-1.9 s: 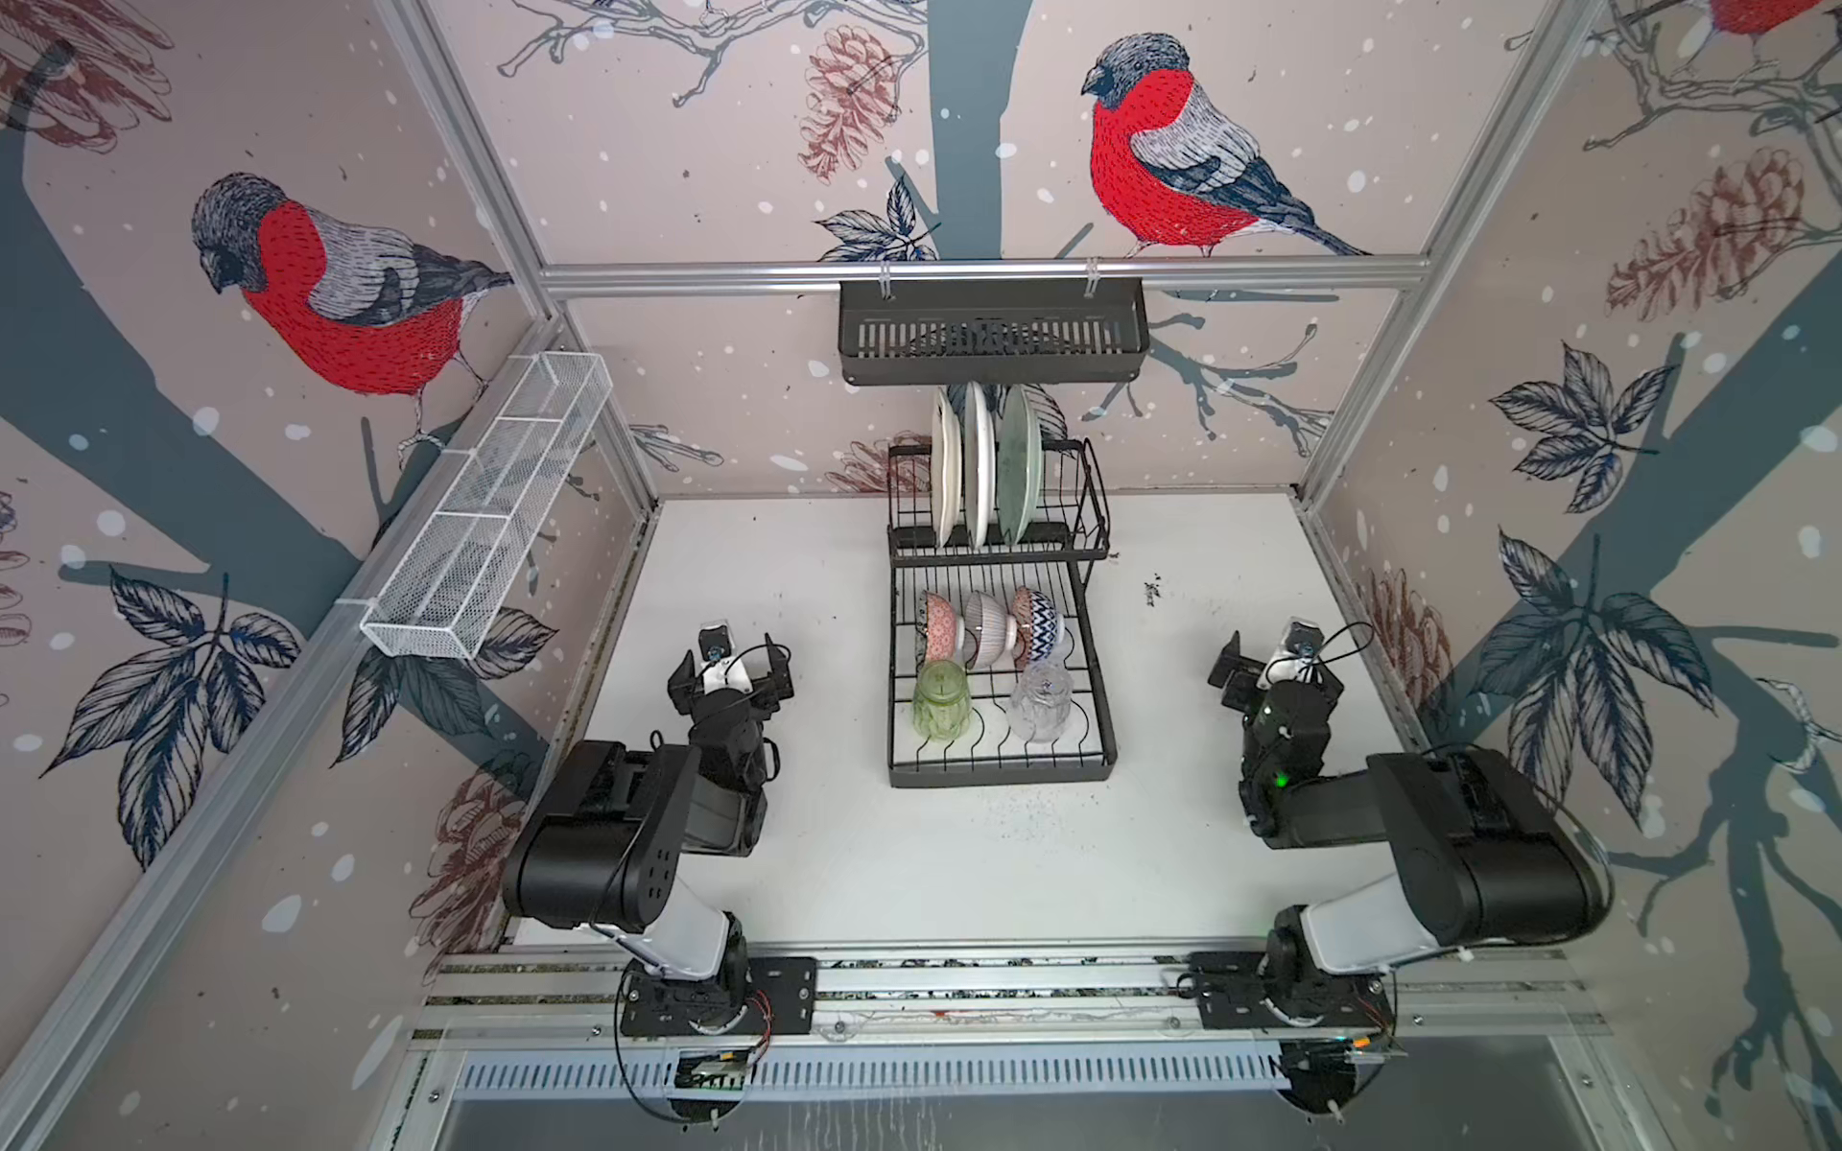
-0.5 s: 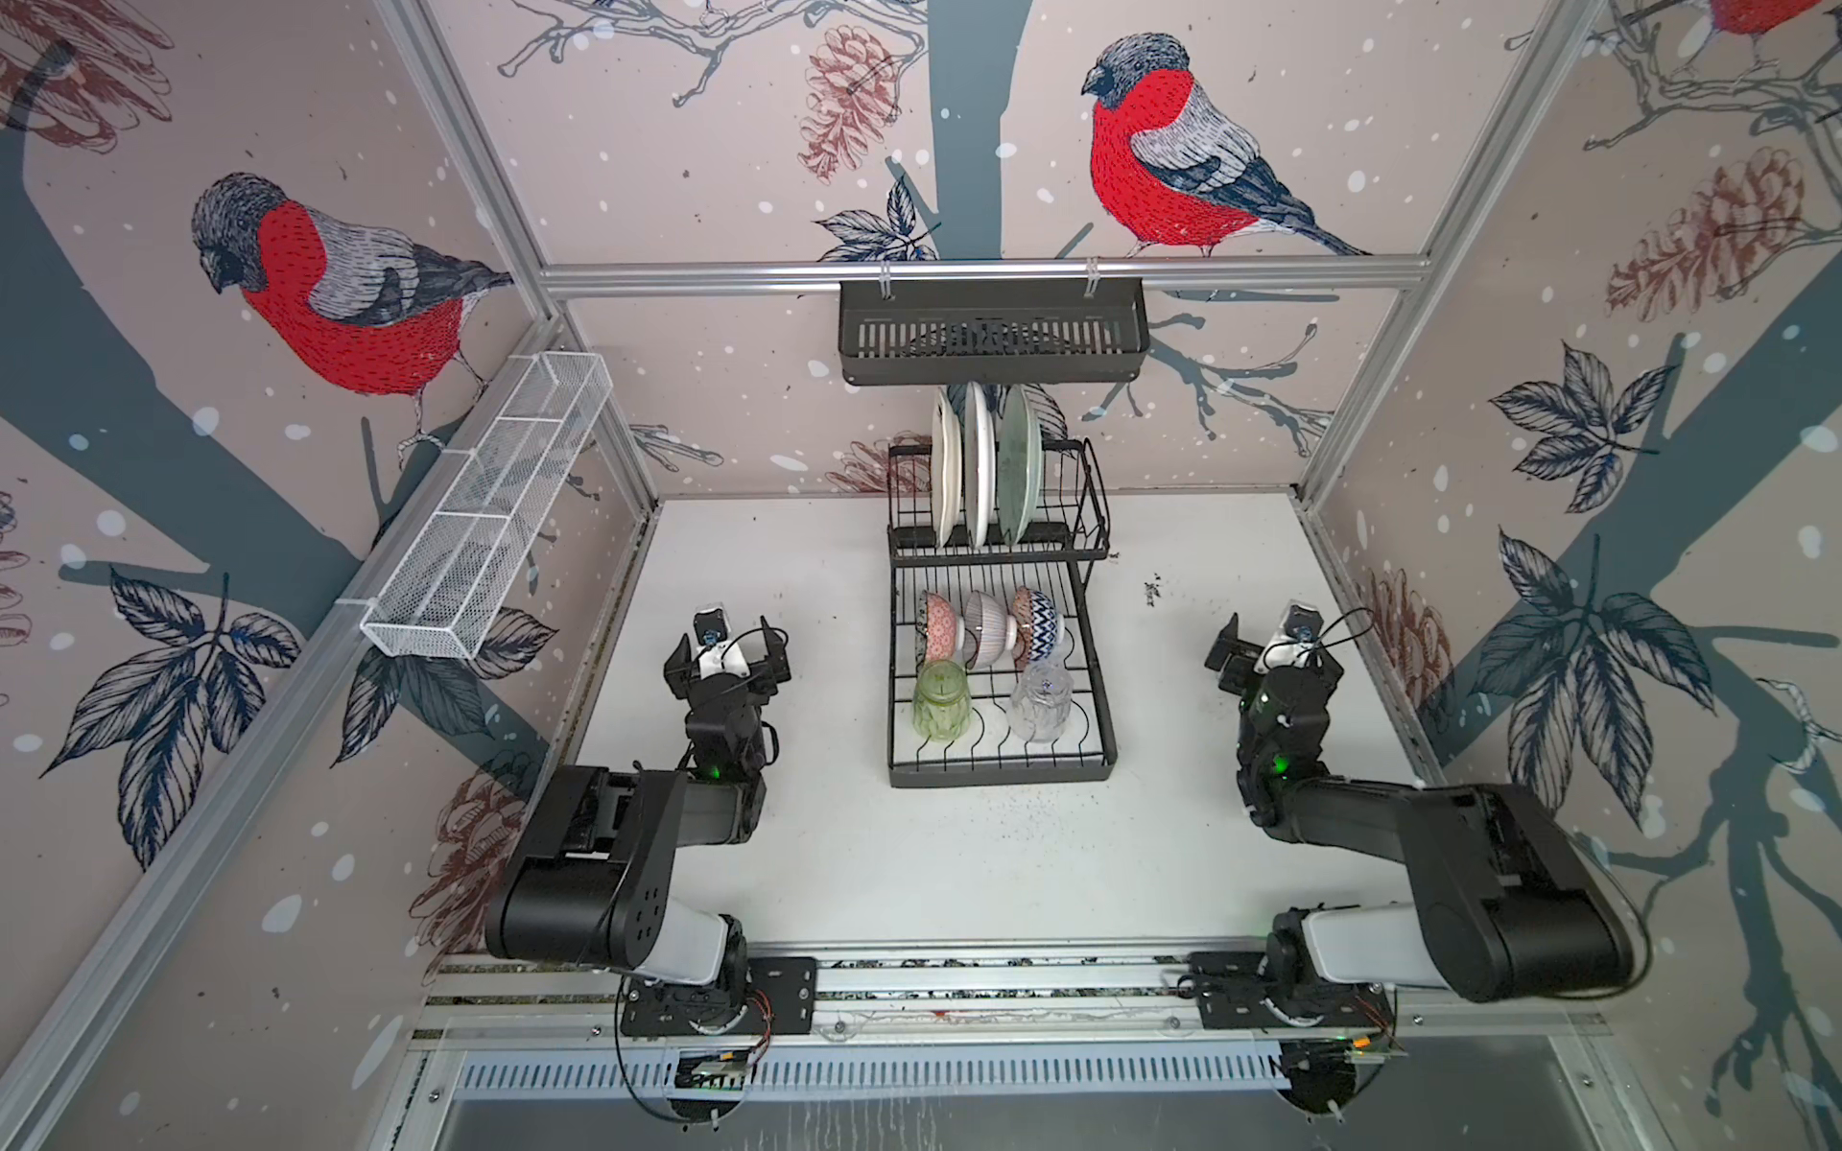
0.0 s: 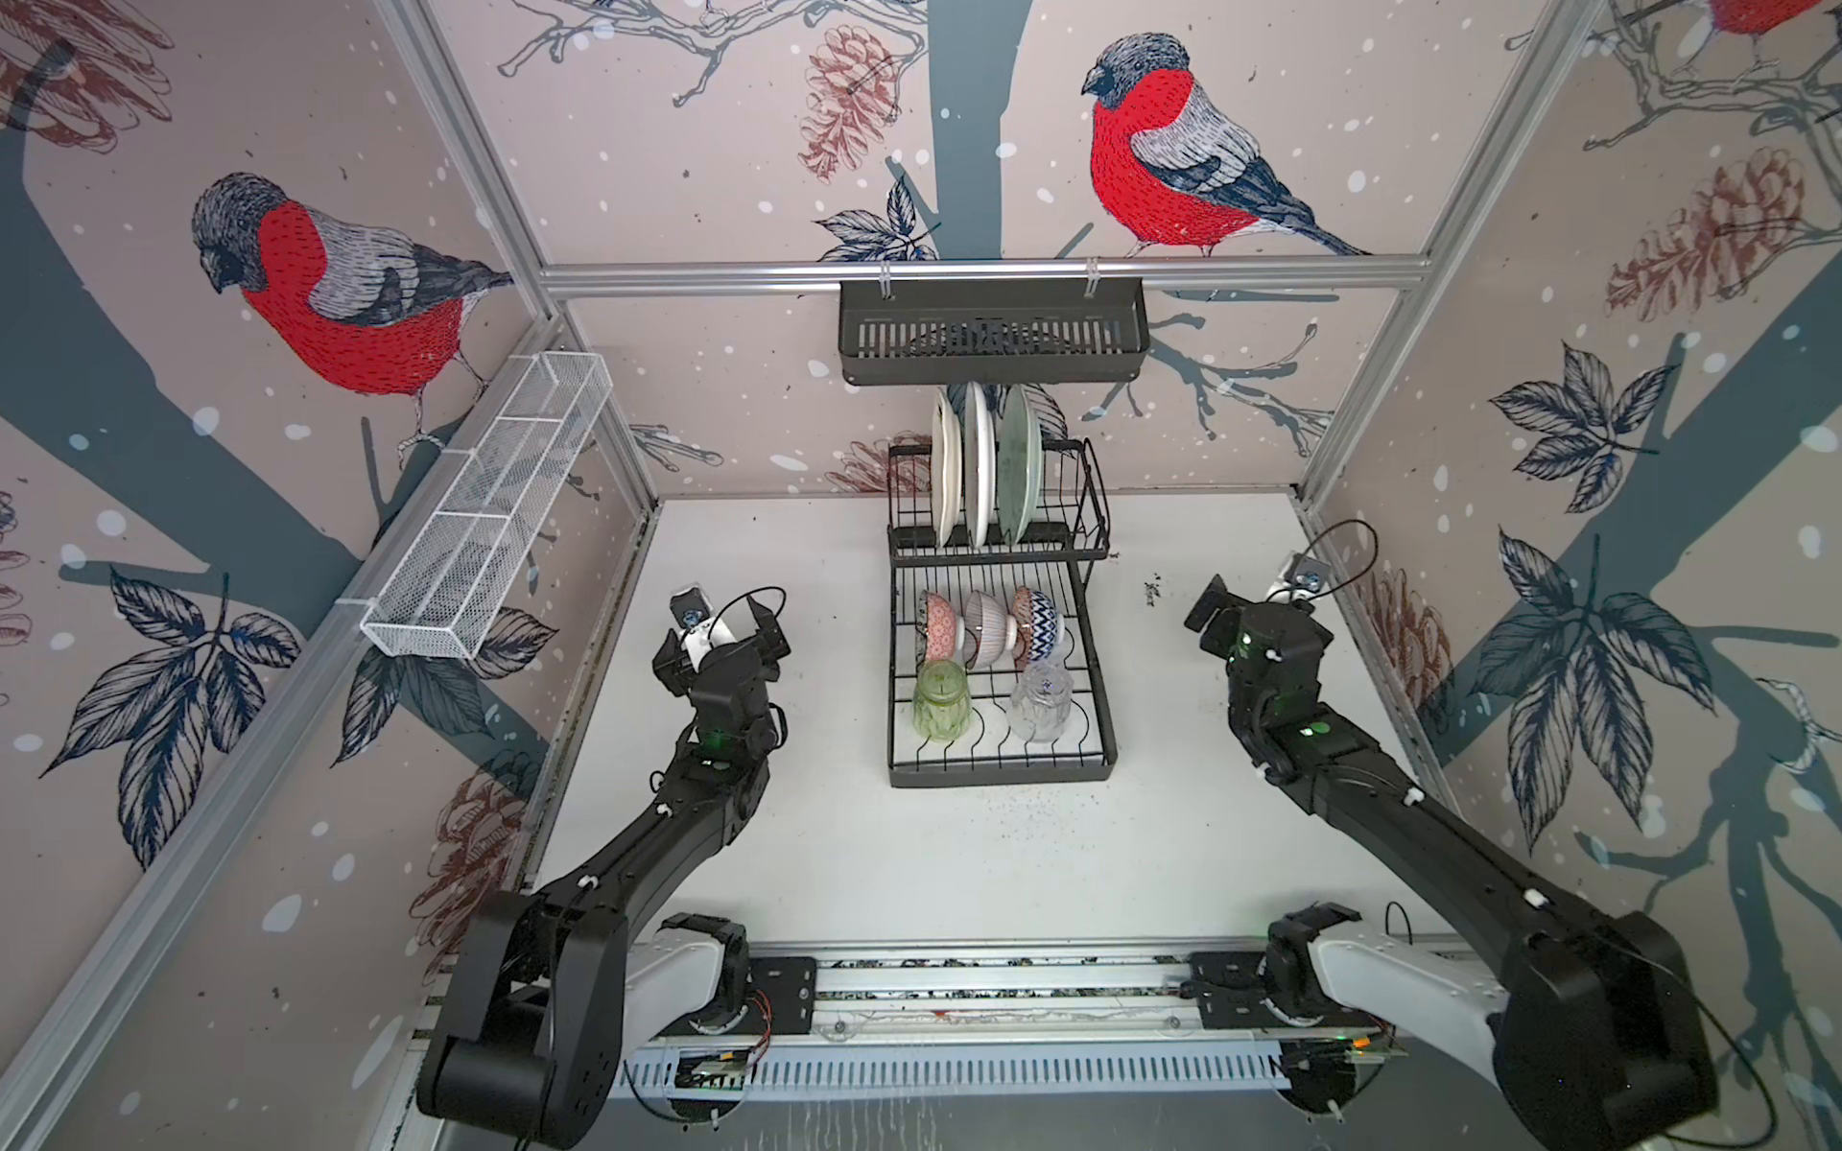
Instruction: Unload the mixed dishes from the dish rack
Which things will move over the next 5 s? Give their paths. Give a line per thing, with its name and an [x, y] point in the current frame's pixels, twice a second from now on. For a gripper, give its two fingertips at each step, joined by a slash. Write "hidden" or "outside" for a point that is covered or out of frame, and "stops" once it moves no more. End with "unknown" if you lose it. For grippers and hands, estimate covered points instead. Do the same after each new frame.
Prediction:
robot's left gripper: [674, 632]/[747, 600] [733, 639]/[806, 613] [781, 653]/[859, 641] [793, 658]/[870, 652] [793, 658]/[870, 652] [794, 659]/[870, 653] [798, 659]/[875, 654] [823, 657]/[895, 656] [862, 657]/[931, 660] [904, 659]/[959, 665] [957, 656]/[999, 665]
robot's right gripper: [1217, 579]/[1293, 611] [1080, 645]/[1153, 645] [1047, 685]/[1114, 683] [1009, 695]/[1078, 687] [1011, 689]/[1077, 687] [1021, 686]/[1081, 690] [1027, 686]/[1079, 691] [1047, 680]/[1094, 691] [1060, 663]/[1099, 677] [1067, 658]/[1101, 671] [1067, 644]/[1094, 656]

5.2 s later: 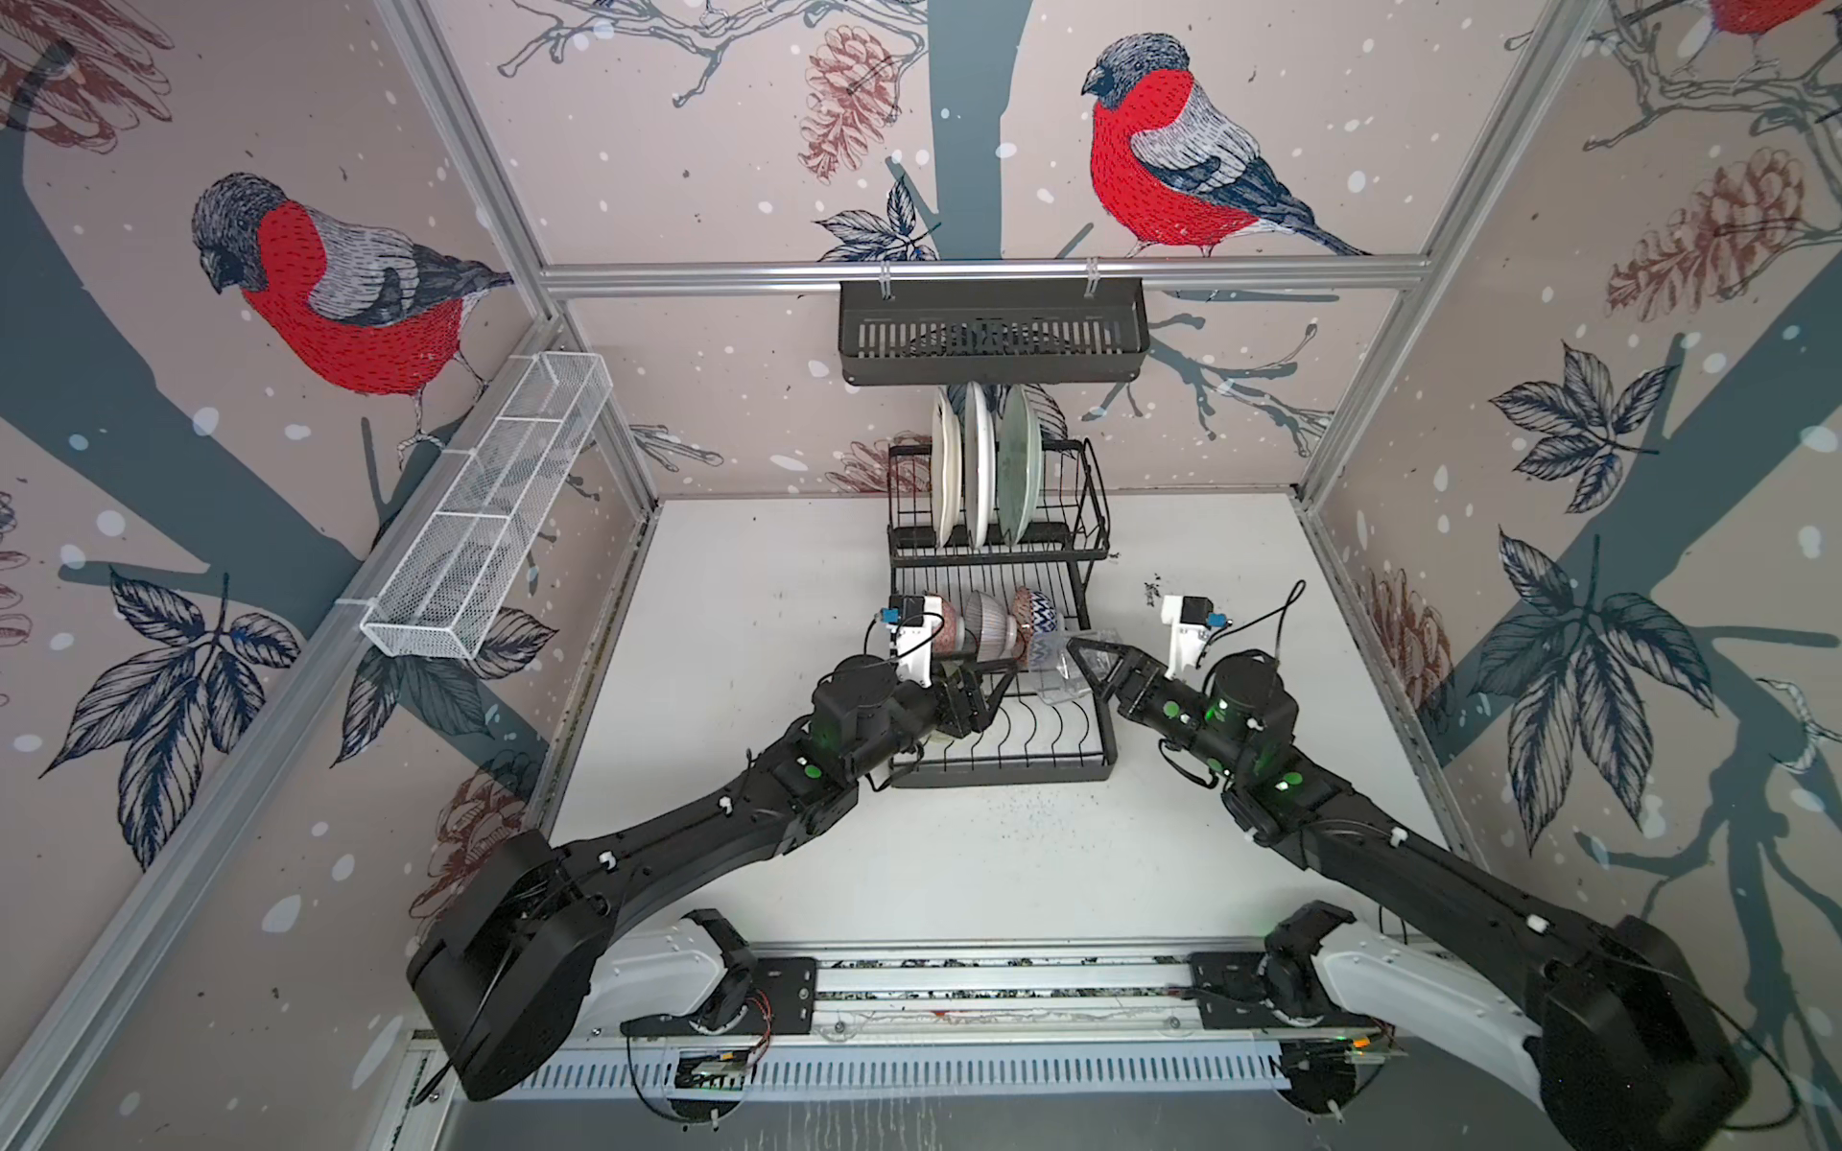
clear drinking glass: [1059, 668] [1065, 659] [1065, 650] [1064, 643] [1056, 640] [1001, 635] [899, 625] hidden hidden hidden hidden
robot's left gripper: [975, 656]/[1015, 664] [1019, 653]/[1053, 665] [1046, 642]/[1069, 651] [1063, 636]/[1071, 639] [1066, 641]/[1072, 644] [1027, 646]/[1032, 647] [907, 636]/[914, 636] [806, 610]/[813, 608] [776, 590]/[783, 588] stops
robot's right gripper: [1070, 643]/[1093, 655] [1074, 636]/[1090, 648] [1071, 632]/[1080, 644] [1077, 622]/[1081, 637] [1078, 629]/[1088, 649] [1102, 630]/[1119, 645] [1129, 639]/[1171, 653] [1140, 651]/[1194, 661] [1142, 673]/[1199, 681] [1142, 681]/[1199, 689] [1139, 686]/[1196, 696]

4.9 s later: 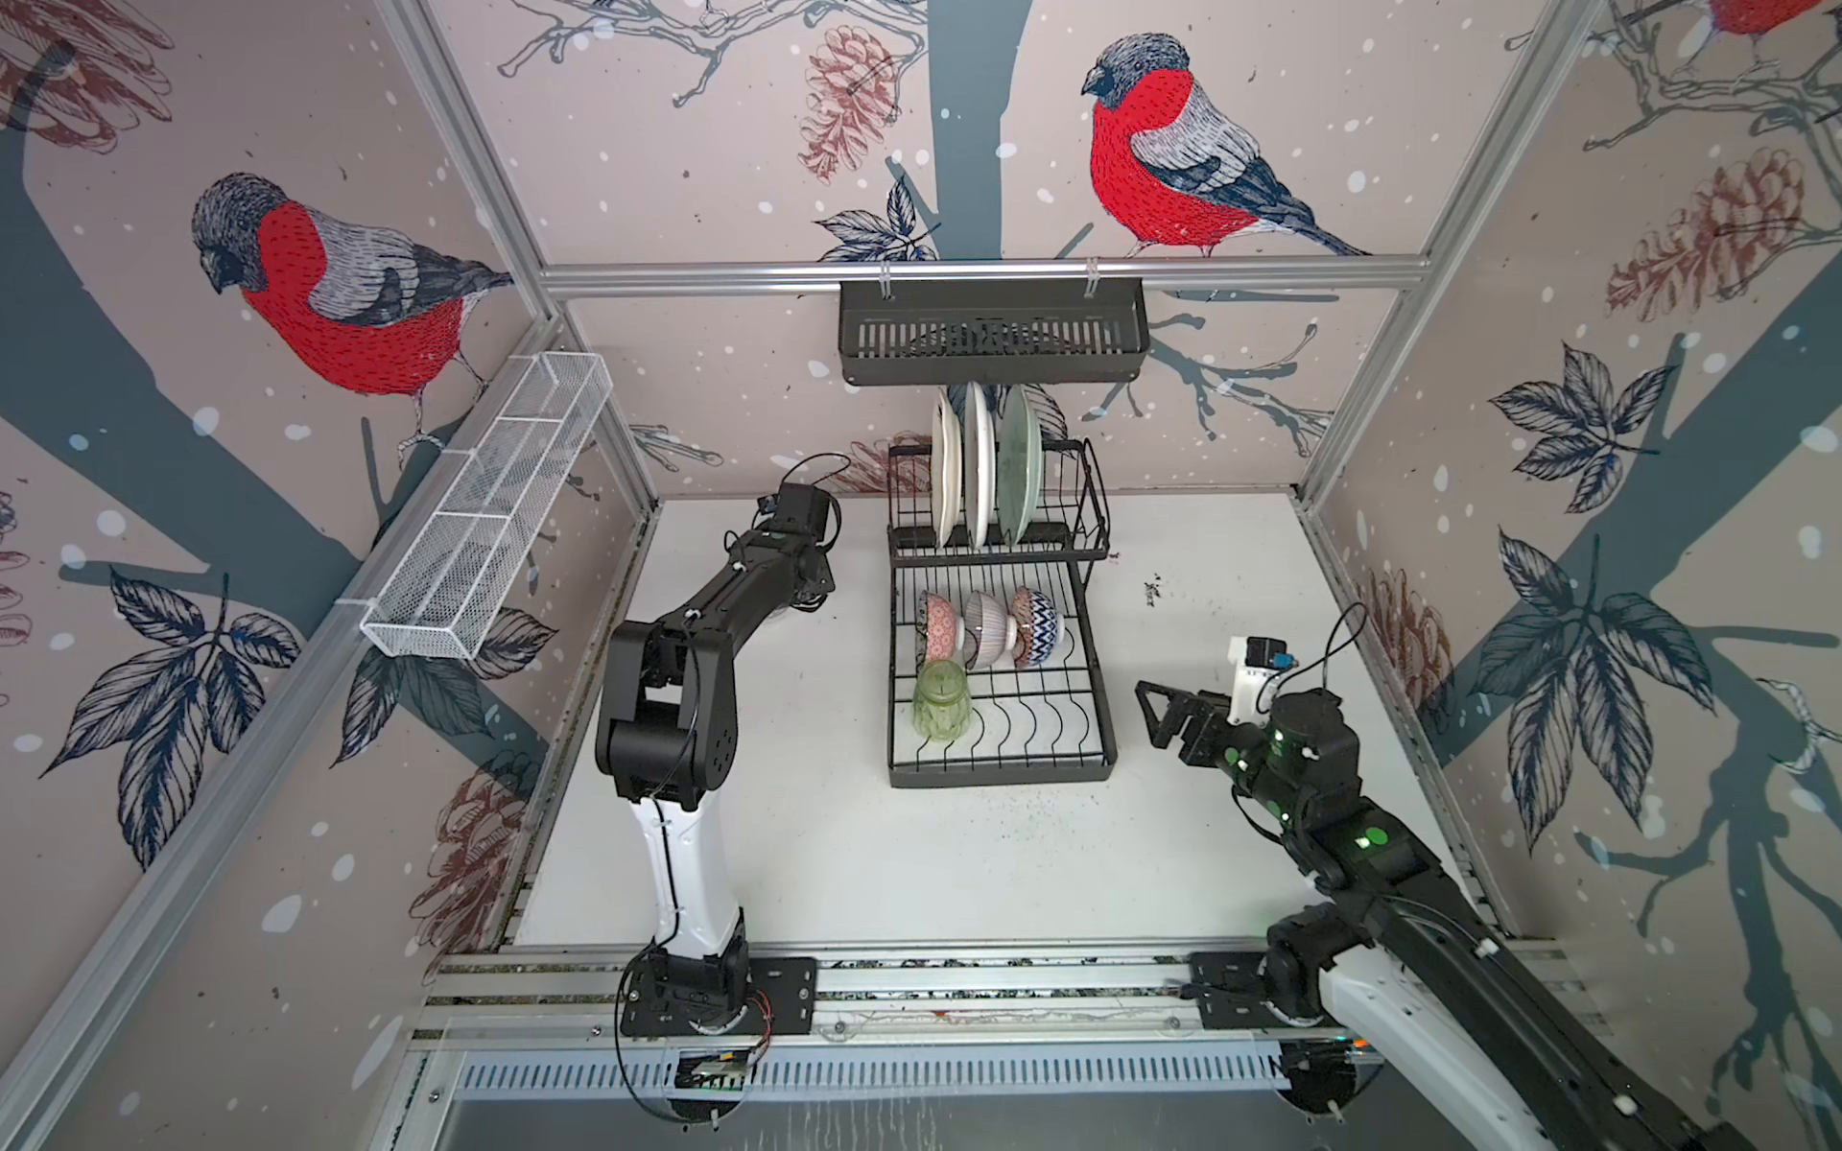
robot's left gripper: [787, 586]/[793, 584] [774, 587]/[780, 585] [773, 587]/[782, 585] [741, 585]/[803, 568] [746, 606]/[810, 583] [778, 672]/[843, 650] [826, 691]/[887, 680] [845, 694]/[902, 693] [846, 689]/[902, 689] [818, 689]/[878, 684] [816, 694]/[875, 686]
robot's right gripper: [1139, 686]/[1196, 695] [1138, 686]/[1194, 697] [1134, 689]/[1190, 699] [1131, 689]/[1185, 701] [1094, 692]/[1147, 693] [1019, 716]/[1082, 706] [979, 697]/[1046, 687] [959, 705]/[1025, 695] [932, 699]/[997, 690] [916, 694]/[972, 686] [909, 691]/[967, 684]

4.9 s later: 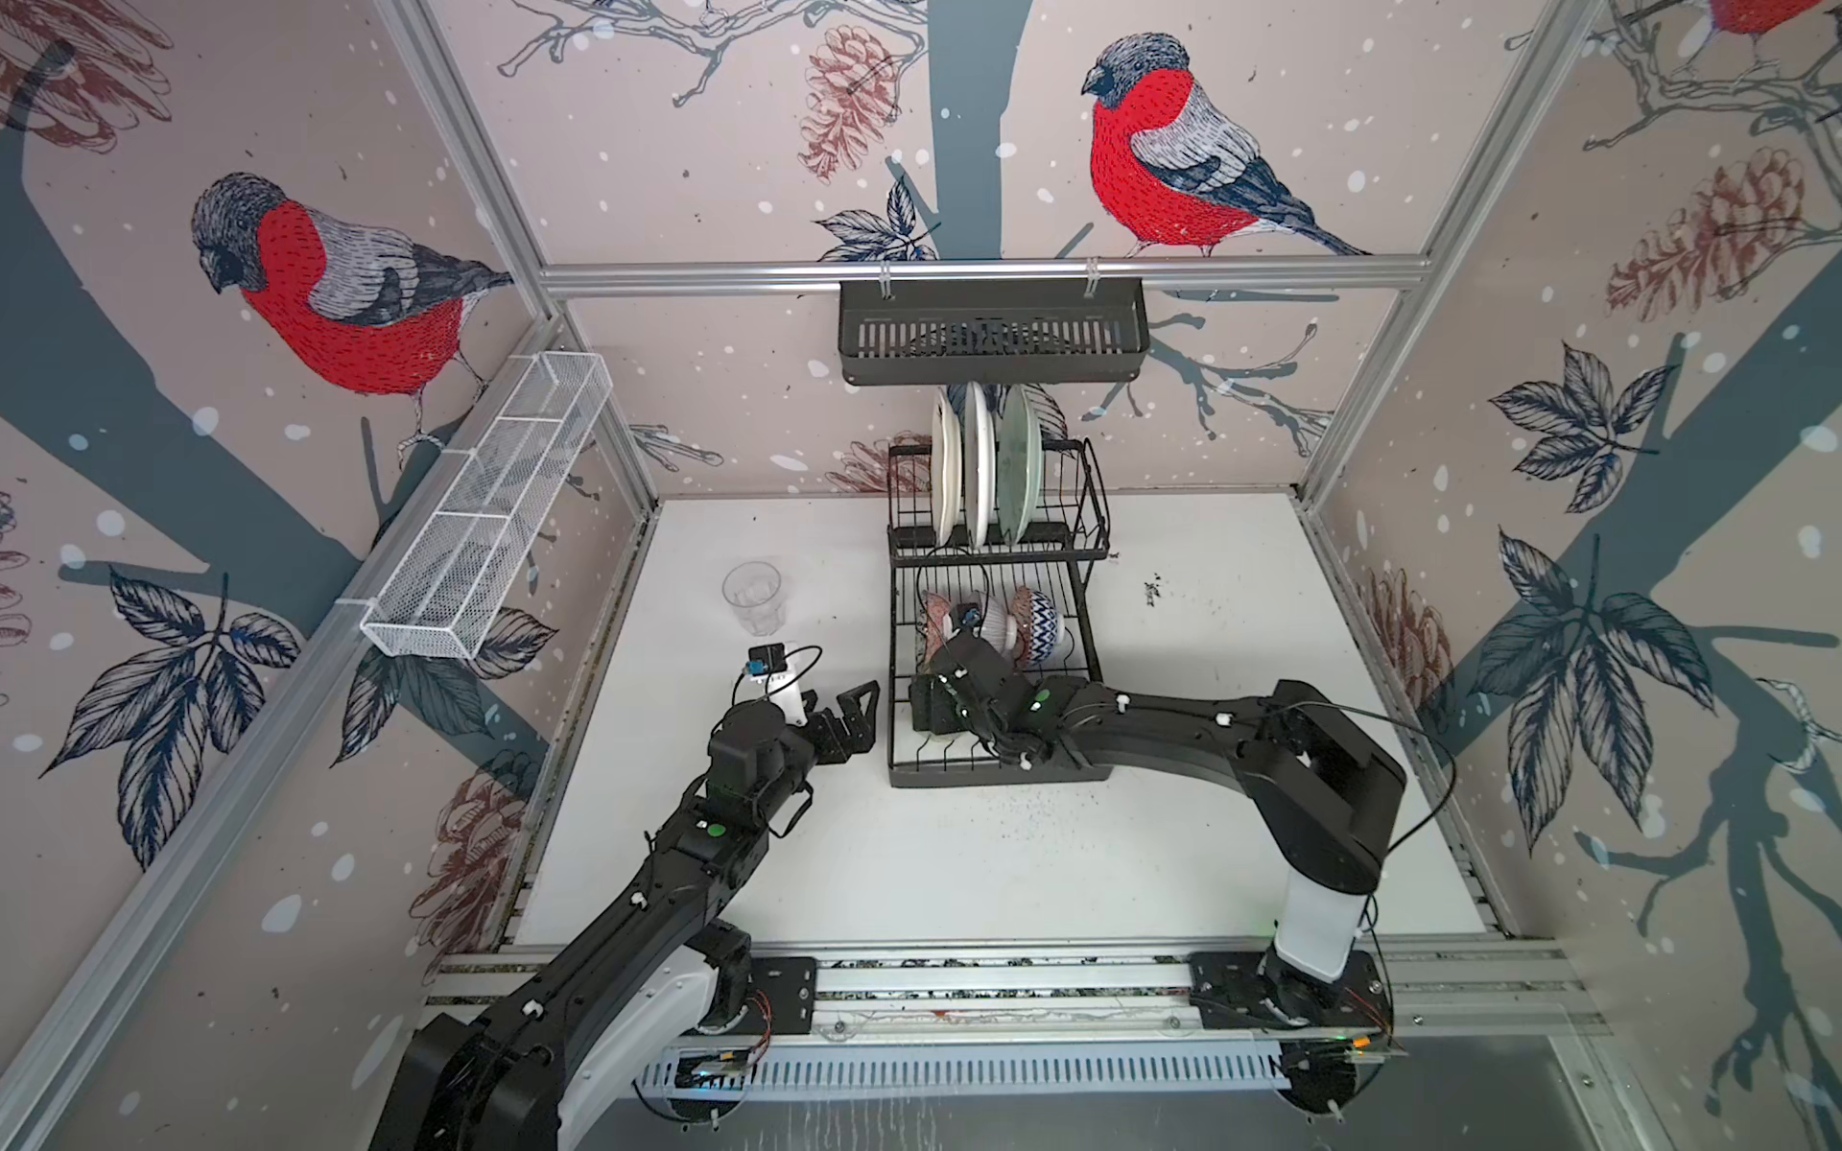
green drinking glass: [941, 699] [941, 699] [941, 699] [944, 698] [953, 694] [967, 683] [978, 662] [984, 646] [988, 637] stops
robot's left gripper: [816, 694]/[875, 686] [815, 693]/[874, 685] [815, 694]/[874, 685] [815, 694]/[874, 684] [812, 690]/[872, 680] [834, 680]/[890, 673] [871, 672]/[915, 669] [914, 669]/[950, 669] [963, 655]/[990, 658] [977, 643]/[996, 647] [982, 642]/[993, 645]
robot's right gripper: [909, 692]/[968, 684] [912, 679]/[961, 673] [912, 681]/[962, 675] [917, 678]/[968, 673] [929, 674]/[979, 672] [952, 660]/[1000, 661] [970, 631]/[1014, 636] [979, 611]/[1020, 618] [988, 609]/[1024, 616] [987, 609]/[1019, 619] [979, 603]/[1006, 615]

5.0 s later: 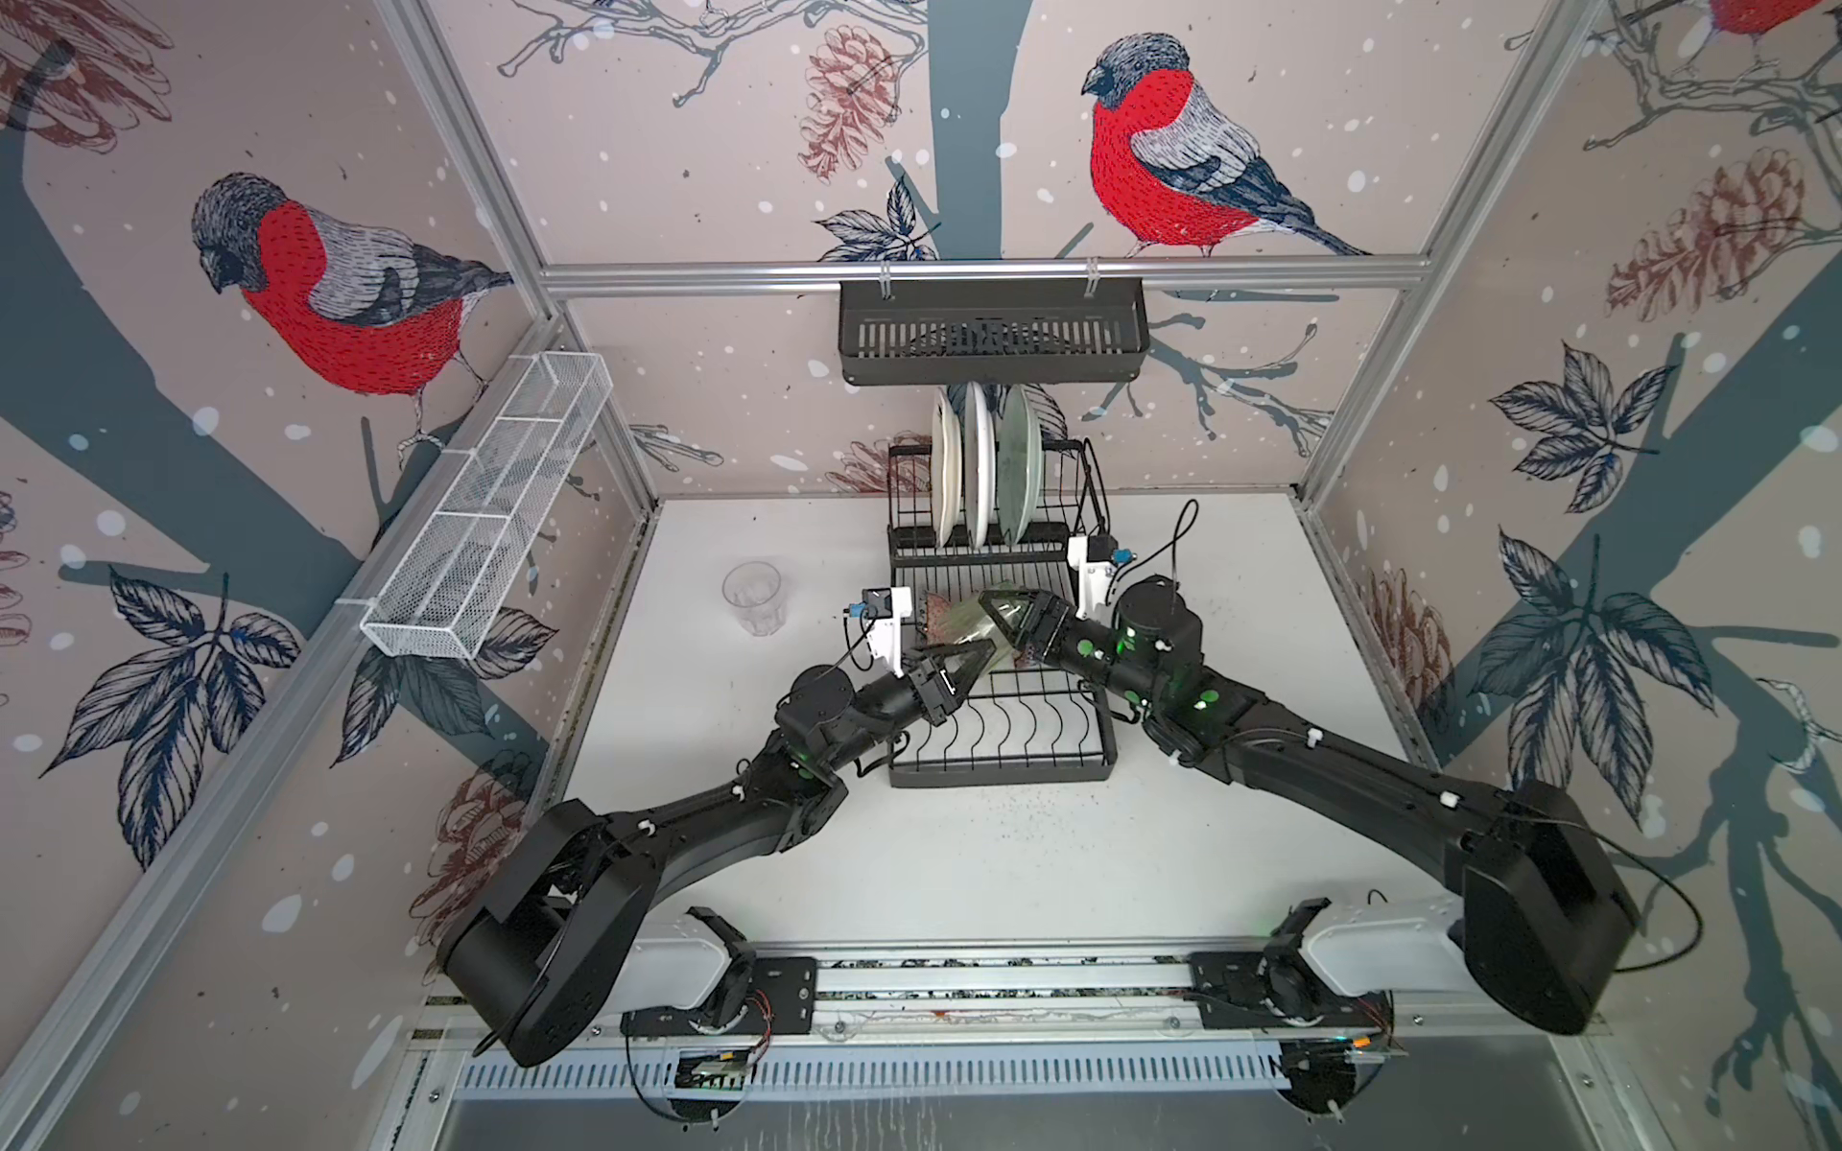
green drinking glass: [984, 627] [976, 622] [964, 619] [915, 617] [852, 613] hidden hidden [809, 567] [806, 574] stops
robot's left gripper: [984, 643]/[993, 645] [989, 644]/[993, 645] [981, 645]/[984, 646] [942, 633]/[947, 633] [857, 634]/[863, 632] [802, 608]/[808, 606] [818, 591]/[824, 588] [823, 560]/[828, 558] [831, 573]/[836, 571] [830, 583]/[836, 582] [825, 598]/[831, 598]
robot's right gripper: [980, 601]/[1006, 613] [981, 604]/[1012, 620] [989, 608]/[1029, 623] [1027, 624]/[1076, 634] [1062, 655]/[1116, 656] [1104, 665]/[1161, 668] [1127, 663]/[1184, 670] [1131, 663]/[1186, 673] [1141, 660]/[1195, 670] stops

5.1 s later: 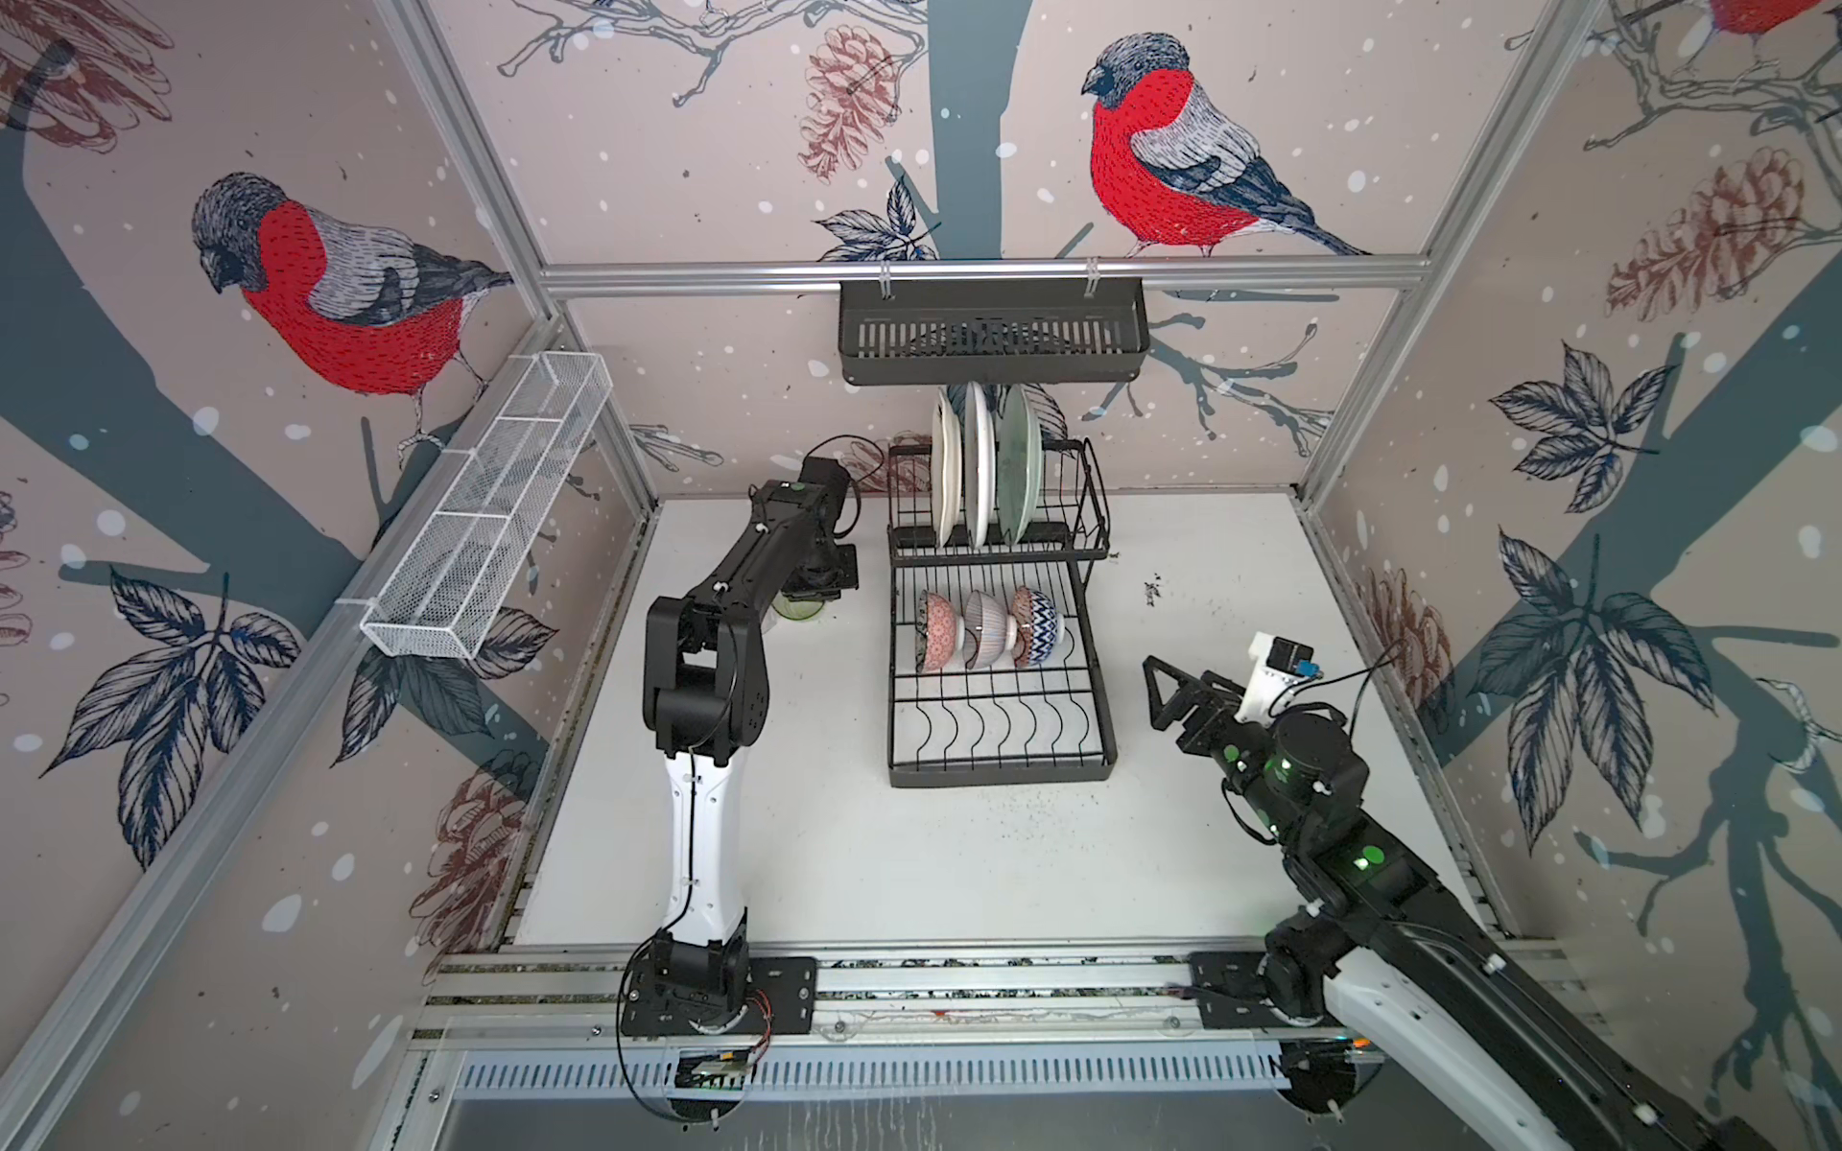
robot's left gripper: [825, 598]/[831, 598] [817, 594]/[834, 592] [793, 581]/[842, 579] [774, 580]/[839, 577] [770, 570]/[837, 565] [755, 563]/[827, 554] [760, 597]/[832, 583] [796, 642]/[861, 631] [814, 650]/[873, 644] [821, 662]/[879, 658] [823, 668]/[880, 664]
robot's right gripper: [1149, 660]/[1203, 675] [1152, 660]/[1205, 677] [1146, 663]/[1200, 680] [1142, 669]/[1195, 686] [1141, 677]/[1195, 693] [1127, 682]/[1182, 695] [1081, 681]/[1139, 685] [1062, 660]/[1124, 661] [1048, 664]/[1109, 670] [1044, 663]/[1104, 669] [1037, 654]/[1088, 659]

